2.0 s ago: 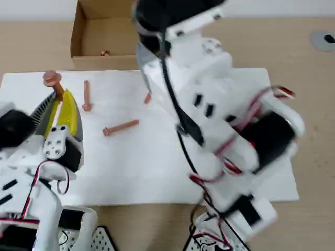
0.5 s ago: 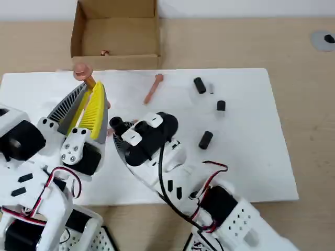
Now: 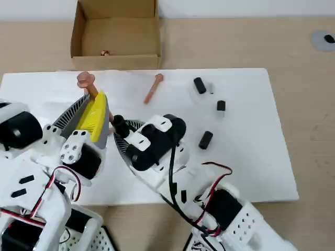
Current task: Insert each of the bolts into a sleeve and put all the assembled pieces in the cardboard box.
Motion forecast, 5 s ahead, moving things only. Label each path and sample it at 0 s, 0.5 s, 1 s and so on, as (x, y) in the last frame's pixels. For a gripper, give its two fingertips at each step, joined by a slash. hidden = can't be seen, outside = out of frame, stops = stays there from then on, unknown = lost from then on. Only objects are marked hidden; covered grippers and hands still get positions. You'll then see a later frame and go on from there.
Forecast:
copper bolt: (97, 98) (111, 104) (105, 102) (110, 104) (119, 107) (120, 109) (120, 109) (125, 110) (127, 114) (139, 100) (153, 72)
black sleeve: (121, 126) (122, 129) (123, 127) (125, 128) (127, 128) (129, 125) (129, 125) (130, 125) (130, 124) (139, 102) (153, 73)
left gripper: (90, 94)/(102, 92) (105, 98)/(117, 98) (98, 99)/(110, 97) (101, 100)/(115, 98) (110, 102)/(123, 101) (112, 104)/(125, 103) (112, 105)/(125, 104) (117, 103)/(129, 104) (118, 105)/(133, 108) (96, 99)/(118, 101) (61, 89)/(84, 83)
right gripper: (115, 131)/(127, 121) (117, 134)/(128, 121) (117, 133)/(129, 121) (119, 135)/(130, 122) (122, 134)/(132, 121) (125, 132)/(134, 119) (125, 132)/(134, 119) (127, 131)/(136, 119) (127, 131)/(136, 118) (134, 108)/(146, 99) (141, 53)/(154, 48)

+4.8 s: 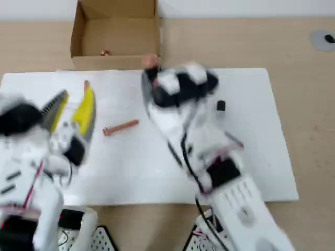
copper bolt: (153, 72) hidden hidden hidden hidden (151, 41) hidden hidden hidden hidden hidden
black sleeve: (153, 73) hidden hidden hidden hidden (151, 48) hidden hidden hidden hidden hidden
copper bolt: hidden (153, 88) (153, 88) (153, 88) (153, 88) (153, 88) (153, 88) (153, 88) (149, 85) (143, 80) (128, 69)
left gripper: (66, 91)/(90, 86) (52, 86)/(74, 79) (54, 87)/(76, 80) (64, 97)/(85, 89) (89, 96)/(108, 92) (114, 95)/(131, 94) (147, 92)/(157, 88) (150, 85)/(163, 85) (146, 83)/(157, 84) (140, 79)/(148, 81) (123, 69)/(132, 70)
right gripper: (145, 74)/(159, 69) (134, 21)/(146, 17) (142, 40)/(154, 37) (143, 48)/(157, 45) (164, 38)/(181, 36) (184, 29)/(204, 26) (255, 13)/(277, 16) (280, 13)/(301, 18) (277, 18)/(298, 23) (270, 23)/(292, 27) (249, 29)/(271, 31)

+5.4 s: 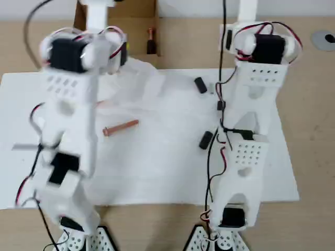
copper bolt: (115, 61) hidden hidden hidden hidden hidden (14, 126) (23, 132) (35, 141) (44, 147) (44, 147)
copper bolt: (93, 105) (100, 94) (106, 84) (110, 77) stops
left gripper: (109, 60)/(118, 62) outside outside outside outside outside (13, 132)/(21, 129) (19, 132)/(28, 126) (27, 132)/(36, 124) (32, 133)/(43, 122) (31, 137)/(44, 125)
right gripper: (233, 34)/(255, 35) (232, 35)/(253, 36) (230, 36)/(252, 36) (227, 37)/(249, 37) (204, 41)/(226, 39) (205, 41)/(227, 39) (212, 40)/(234, 39) stops

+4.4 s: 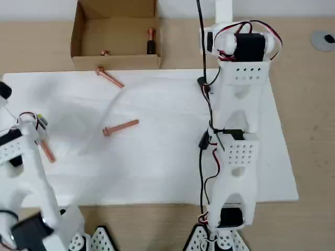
copper bolt: (44, 147) (44, 147) (44, 147) (45, 147) (41, 143) (25, 130) (26, 124) (26, 124) (27, 126) stops
left gripper: (32, 132)/(43, 121) (31, 136)/(43, 124) (30, 141)/(44, 128) (33, 146)/(46, 136) (33, 139)/(42, 133) (17, 125)/(25, 120) (22, 121)/(32, 115) (22, 120)/(32, 115) (20, 119)/(30, 115) stops
right gripper: (214, 40)/(236, 39) (214, 40)/(236, 39) (214, 40)/(236, 39) (214, 40)/(236, 39) (213, 40)/(235, 39) (210, 47)/(232, 45) (200, 77)/(221, 72) (198, 85)/(215, 79) (197, 87)/(212, 81) (196, 85)/(209, 79) (195, 75)/(207, 70)

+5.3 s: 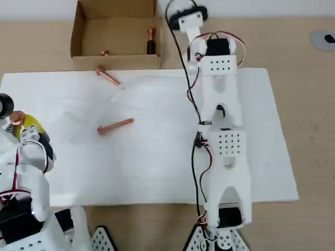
copper bolt: (27, 128) (24, 121) (24, 117) (53, 106) (89, 93) (115, 87) (123, 94) (126, 100) (128, 100) (135, 96) (137, 97)
black sleeve: hidden hidden hidden hidden hidden (152, 127) (148, 127) (145, 127) (144, 124) (144, 120) (144, 119)
left gripper: (19, 120)/(29, 115) (13, 111)/(23, 105) (12, 107)/(22, 101) (42, 99)/(53, 93) (80, 89)/(91, 84) (105, 85)/(117, 81) (113, 91)/(126, 88) (116, 95)/(129, 94) (119, 95)/(131, 93) (126, 92)/(138, 89) (129, 87)/(141, 86)
right gripper: (194, 69)/(206, 64) (185, 49)/(198, 44) (188, 67)/(202, 62) (176, 94)/(189, 87) (160, 119)/(172, 112) (148, 134)/(160, 126) (145, 134)/(156, 125) (142, 134)/(153, 125) (140, 132)/(152, 122) (140, 128)/(150, 117) (140, 127)/(150, 116)

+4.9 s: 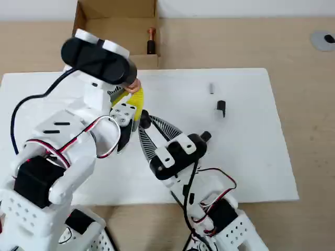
copper bolt: (137, 97) (137, 98) (136, 99) (136, 101) (137, 103) (137, 106) (138, 111) (140, 107) (159, 109) (170, 59) hidden
black sleeve: (144, 119) (144, 119) (144, 119) (144, 120) (144, 121) (144, 121) (144, 121) (146, 119) (160, 109) (169, 59) hidden
left gripper: (129, 87)/(141, 86) (129, 87)/(141, 87) (127, 89)/(140, 89) (127, 92)/(140, 92) (127, 95)/(140, 95) (128, 98)/(140, 99) (128, 103)/(146, 104) (109, 94)/(152, 96) (86, 98)/(133, 99) (65, 110)/(107, 102) (42, 109)/(84, 96)
right gripper: (140, 127)/(150, 116) (140, 127)/(150, 116) (140, 127)/(150, 116) (140, 128)/(150, 117) (140, 129)/(150, 117) (140, 129)/(150, 117) (140, 129)/(150, 117) (142, 126)/(152, 116) (154, 113)/(166, 105) (162, 67)/(176, 59) (151, 58)/(164, 52)

